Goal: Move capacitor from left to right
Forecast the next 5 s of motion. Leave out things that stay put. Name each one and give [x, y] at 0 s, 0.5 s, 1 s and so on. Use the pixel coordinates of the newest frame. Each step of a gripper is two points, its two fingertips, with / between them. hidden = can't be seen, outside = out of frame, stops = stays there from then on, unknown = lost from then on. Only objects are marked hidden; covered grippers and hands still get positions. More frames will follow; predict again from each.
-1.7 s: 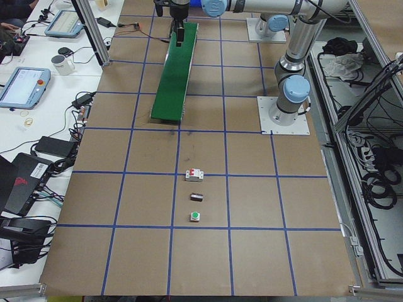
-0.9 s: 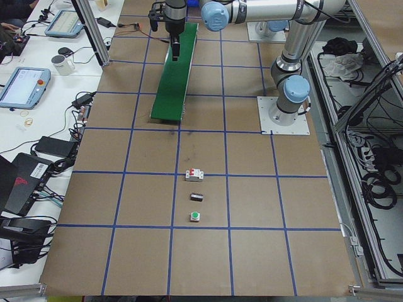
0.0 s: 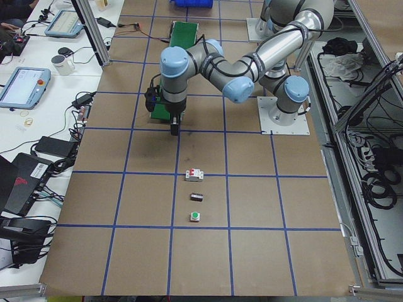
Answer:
dark cylindrical capacitor: [196, 197] [196, 197] [196, 197] [196, 197] [196, 197] [196, 197] [196, 198] [192, 186] [179, 155] [166, 124] [161, 103]
robot's left gripper: [175, 134]/[176, 115] [176, 186]/[178, 167] [181, 201]/[184, 182] [185, 205]/[188, 186] [190, 204]/[192, 185] [193, 204]/[195, 187] [196, 202]/[197, 193] [193, 200]/[194, 193] [179, 176]/[180, 169] [162, 126]/[163, 121] [158, 98]/[159, 93]

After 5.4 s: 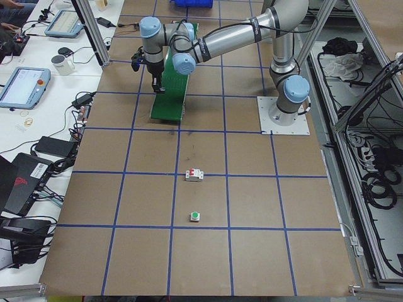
dark cylindrical capacitor: [160, 90] [158, 94] [156, 98] [160, 98] [162, 98] [164, 97] [166, 93] [168, 87] [169, 81] [170, 76] [171, 71]
robot's left gripper: [159, 93]/[160, 89] [157, 98]/[157, 94] [156, 102]/[156, 97] [160, 101]/[161, 96] [162, 101]/[163, 96] [165, 101]/[166, 96] [162, 94]/[164, 83] [166, 79]/[168, 67] [178, 64]/[177, 52] [183, 52]/[181, 40] [184, 51]/[181, 39]
robot's right gripper: outside outside outside outside outside [189, 2]/outside [185, 14]/[185, 6] [185, 23]/[185, 17] [183, 26]/[184, 21] [183, 29]/[184, 25] [183, 29]/[184, 25]

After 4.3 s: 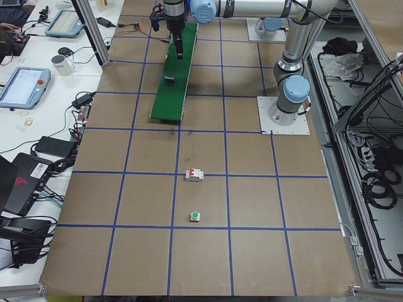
dark cylindrical capacitor: [169, 79] [171, 73] [172, 67] [173, 62] [174, 58] [175, 53] [176, 49] [178, 44] [179, 40] [179, 36] hidden
robot's right gripper: [184, 28]/[185, 23] [183, 29]/[184, 26] [183, 29]/[184, 25] [183, 28]/[184, 24] [182, 27]/[183, 23] [181, 28]/[183, 24] [181, 31]/[184, 27] stops

